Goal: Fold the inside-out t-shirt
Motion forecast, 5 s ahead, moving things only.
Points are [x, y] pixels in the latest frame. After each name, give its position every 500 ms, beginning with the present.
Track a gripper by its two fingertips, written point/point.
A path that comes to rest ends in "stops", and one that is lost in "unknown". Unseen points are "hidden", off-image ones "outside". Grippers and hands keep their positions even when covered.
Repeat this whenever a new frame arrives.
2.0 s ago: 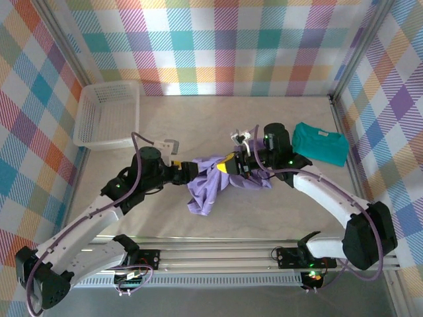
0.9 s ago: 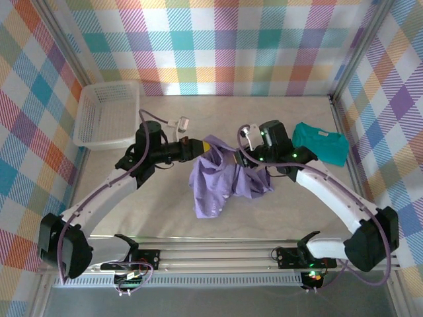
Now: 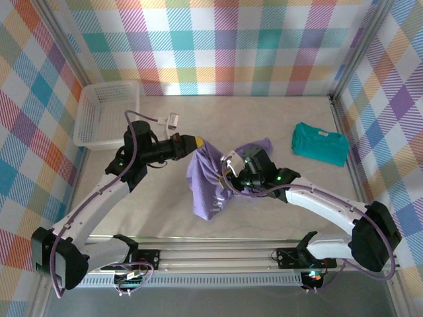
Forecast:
robot's left gripper: [202, 142]/[202, 141] [200, 139]/[200, 139] [200, 139]/[200, 139] [200, 140]/[200, 140] [199, 140]/[199, 140] [168, 150]/[183, 149] [200, 159]/[206, 161] [208, 152]/[208, 152] [208, 155]/[208, 155] [194, 158]/[196, 159] [182, 152]/[200, 161]
robot's right gripper: [220, 180]/[222, 177] [211, 169]/[215, 160] [211, 162]/[212, 161] [210, 162]/[213, 158] [214, 162]/[214, 162] [209, 144]/[209, 144] [206, 137]/[206, 137] [223, 135]/[229, 132] [216, 157]/[221, 154] [228, 145]/[228, 145] [221, 147]/[221, 147]

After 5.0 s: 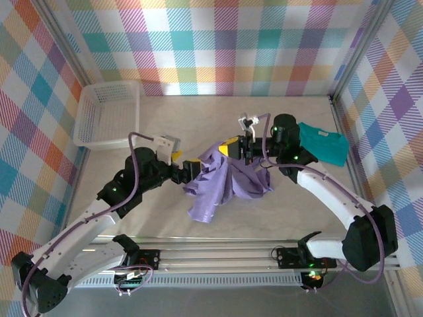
robot's left gripper: [182, 152]/[200, 161] [207, 157]/[215, 164] [209, 155]/[209, 155] [203, 152]/[203, 152] [182, 154]/[192, 154] [210, 159]/[215, 162] [217, 163]/[218, 163] [207, 153]/[207, 154] [208, 163]/[208, 163] [201, 162]/[209, 170] [197, 157]/[208, 160]
robot's right gripper: [221, 147]/[221, 147] [221, 150]/[221, 150] [233, 156]/[241, 150] [219, 163]/[219, 163] [221, 158]/[221, 158] [219, 158]/[219, 158] [219, 159]/[219, 159] [218, 170]/[223, 161] [220, 153]/[220, 153] [227, 143]/[227, 143] [225, 145]/[225, 145]

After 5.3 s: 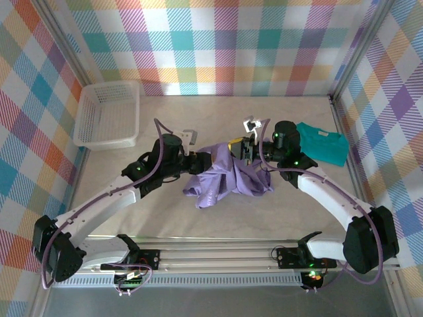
purple t-shirt: [228, 172] [228, 173] [227, 175] [226, 178] [226, 178] [226, 178] [226, 177] [226, 179] stops
robot's left gripper: [200, 156]/[210, 157] [206, 151]/[206, 151] [205, 151]/[205, 151] [204, 149]/[204, 149] [204, 150]/[204, 150] [197, 148]/[200, 147] [187, 167]/[201, 165] [203, 165]/[203, 165] stops
robot's right gripper: [225, 146]/[225, 146] [229, 144]/[229, 144] [233, 150]/[242, 144] [212, 175]/[220, 161] [207, 163]/[213, 153] [214, 150]/[214, 150] [208, 139]/[208, 139] [225, 135]/[225, 135] [232, 150]/[237, 145] [211, 170]/[212, 164] [208, 170]/[208, 167]

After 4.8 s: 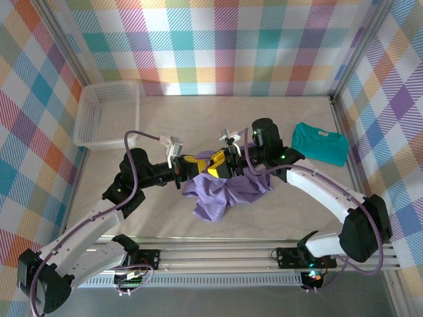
robot's left gripper: [205, 162]/[205, 162] [204, 161]/[204, 162] [193, 156]/[201, 162] [199, 164]/[203, 167] [191, 158]/[191, 158] [179, 157]/[193, 162] [194, 158]/[203, 163] [202, 153]/[208, 156] [200, 158]/[201, 158] [201, 162]/[201, 162] [192, 157]/[192, 157]
robot's right gripper: [209, 171]/[208, 165] [208, 170]/[208, 170] [209, 163]/[209, 163] [206, 151]/[206, 151] [208, 156]/[208, 156] [201, 152]/[201, 152] [202, 149]/[202, 149] [200, 146]/[200, 146] [217, 149]/[222, 147] [211, 164]/[217, 156] [216, 157]/[216, 157]

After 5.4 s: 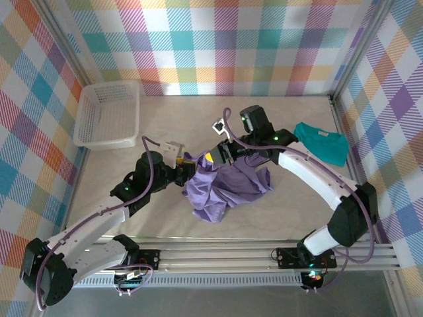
robot's left gripper: [188, 160]/[195, 163] [184, 159]/[192, 160] [192, 156]/[192, 156] [193, 166]/[193, 167] [174, 163]/[185, 164] [199, 164]/[204, 167] [209, 158]/[215, 162] [212, 161]/[214, 163] [217, 175]/[220, 180] [183, 159]/[199, 162] [186, 154]/[195, 154]
robot's right gripper: [207, 156]/[207, 156] [207, 156]/[207, 156] [214, 155]/[214, 155] [222, 150]/[222, 150] [210, 150]/[210, 150] [206, 145]/[206, 145] [206, 145]/[206, 145] [210, 145]/[210, 145] [210, 144]/[210, 144] [212, 144]/[212, 144] [215, 145]/[215, 145]

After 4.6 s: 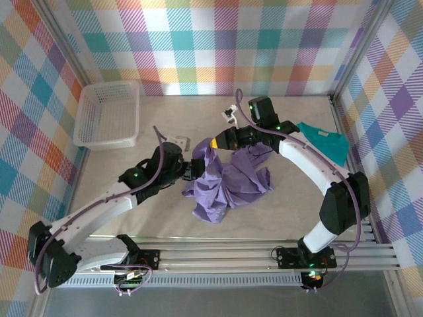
purple t-shirt: [225, 178] [225, 178] [224, 178] [225, 179] [229, 184] [229, 185] [226, 179] [217, 150] [206, 153] stops
robot's left gripper: [184, 160]/[201, 162] [185, 155]/[193, 155] [186, 158]/[186, 158] [179, 161]/[179, 161] [211, 207]/[211, 207] [179, 168]/[195, 167] [187, 185]/[198, 181] [188, 142]/[188, 142] [170, 173]/[187, 170] [165, 181]/[184, 175] [153, 183]/[173, 176]
robot's right gripper: [212, 144]/[212, 144] [216, 143]/[216, 143] [222, 141]/[222, 141] [225, 145]/[225, 145] [250, 183]/[253, 182] [232, 157]/[245, 155] [229, 157]/[244, 155] [237, 119]/[237, 119] [253, 152]/[265, 150] [210, 172]/[222, 165] [211, 192]/[221, 181]

